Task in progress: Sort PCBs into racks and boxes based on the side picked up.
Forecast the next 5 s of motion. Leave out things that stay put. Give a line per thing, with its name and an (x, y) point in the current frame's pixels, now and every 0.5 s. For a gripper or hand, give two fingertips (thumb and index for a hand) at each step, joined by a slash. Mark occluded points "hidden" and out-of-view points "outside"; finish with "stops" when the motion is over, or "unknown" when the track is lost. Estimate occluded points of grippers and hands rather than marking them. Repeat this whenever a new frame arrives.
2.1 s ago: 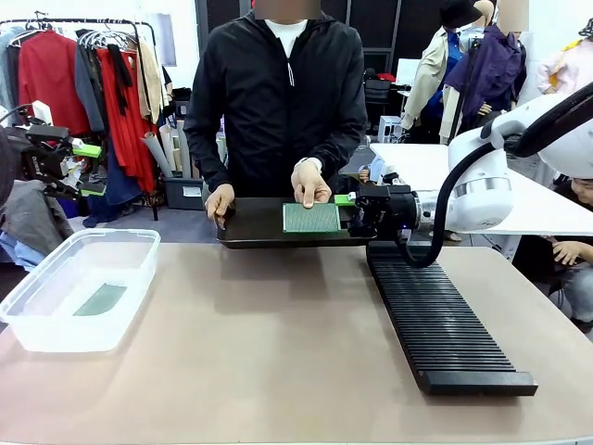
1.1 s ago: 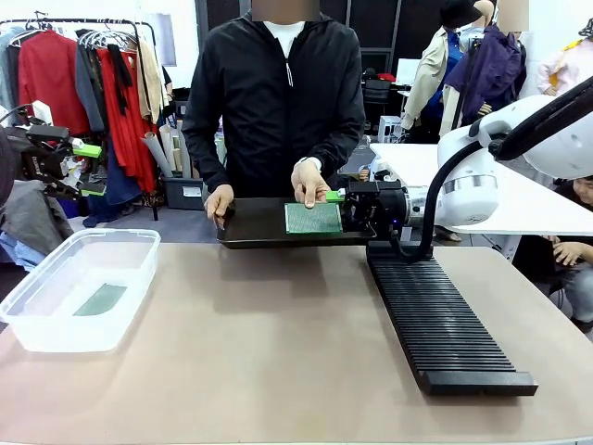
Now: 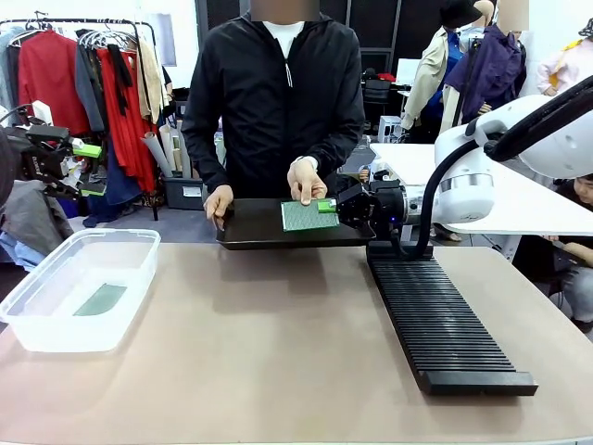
green circuit board: (310, 215) (310, 215) (310, 215) (310, 215) (310, 215) (310, 215) (310, 215) (320, 219) (336, 226) (358, 227) (357, 230)
black tray: (296, 223) (293, 223) (291, 224) (289, 224) (287, 223) (281, 222) (275, 221) stops
hand on the left: (219, 215)/(209, 222) (216, 216)/(207, 222) (214, 216)/(204, 222) (212, 218)/(203, 222) (210, 217)/(201, 222) (206, 215)/(197, 219) (202, 213)/(193, 217) stops
hand on the right: (306, 204)/(296, 201) (306, 204)/(296, 201) (306, 204)/(296, 201) (312, 203)/(305, 201) (335, 198)/(345, 199) (337, 200)/(346, 204) (340, 203)/(347, 209) (344, 205)/(351, 210) (348, 208)/(355, 210) stops
robot's right gripper: (318, 208)/(318, 208) (318, 209)/(318, 208) (318, 209)/(318, 208) (319, 209)/(319, 208) (319, 209)/(319, 208) (319, 209)/(319, 208) (319, 209)/(319, 208) (325, 212)/(325, 212) (345, 220)/(345, 219) (368, 222)/(368, 221) (363, 223)/(363, 222)

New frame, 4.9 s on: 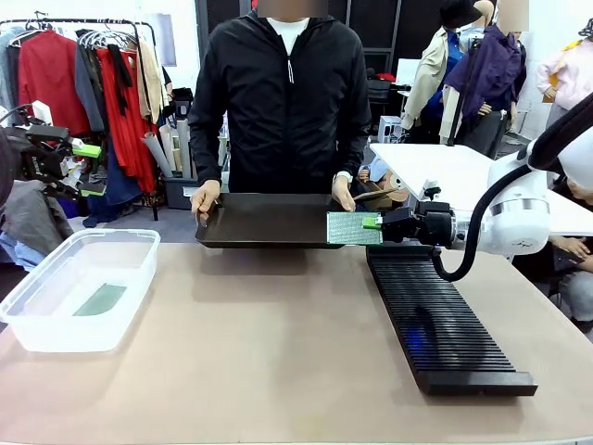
green circuit board: (354, 228) (367, 235) (380, 243) (392, 250) (400, 257) (408, 263) (411, 265) (410, 265) (410, 266) stops
robot's right gripper: (363, 223)/(363, 222) (368, 223)/(368, 222) (390, 227)/(390, 227) (402, 243)/(402, 243) (413, 251)/(414, 251) (421, 257)/(422, 257) (420, 259)/(420, 259) (419, 260)/(419, 260) (419, 260)/(419, 260) (421, 262)/(421, 262) (424, 262)/(424, 262)

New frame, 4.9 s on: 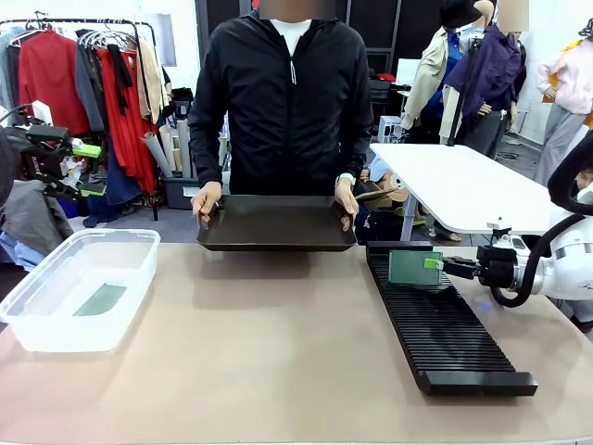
robot's right gripper: (424, 262)/(424, 263) (424, 259)/(424, 259) (422, 259)/(422, 259) (421, 258)/(421, 258) (420, 257)/(420, 257) (416, 257)/(416, 257) (414, 258)/(414, 258) (415, 259)/(415, 259) (419, 260)/(422, 264) (428, 257)/(434, 266) (431, 256)/(437, 265)

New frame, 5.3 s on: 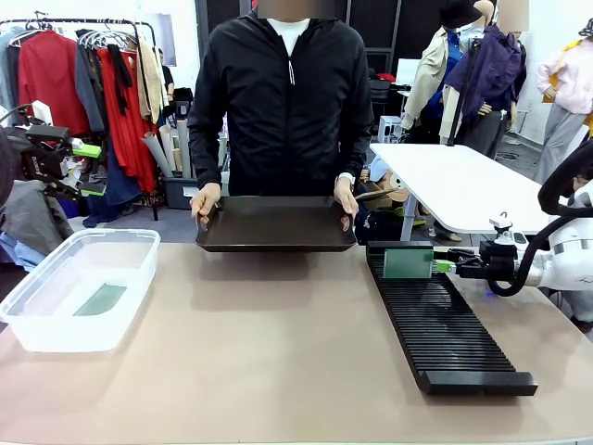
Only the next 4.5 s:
robot's right gripper: (431, 256)/(437, 265) (431, 256)/(437, 265) (431, 256)/(437, 265) (445, 252)/(450, 260) (467, 234)/(474, 242) (482, 212)/(498, 222) (490, 202)/(512, 214) (496, 198)/(525, 202) (485, 194)/(519, 183) (474, 203)/(500, 183)

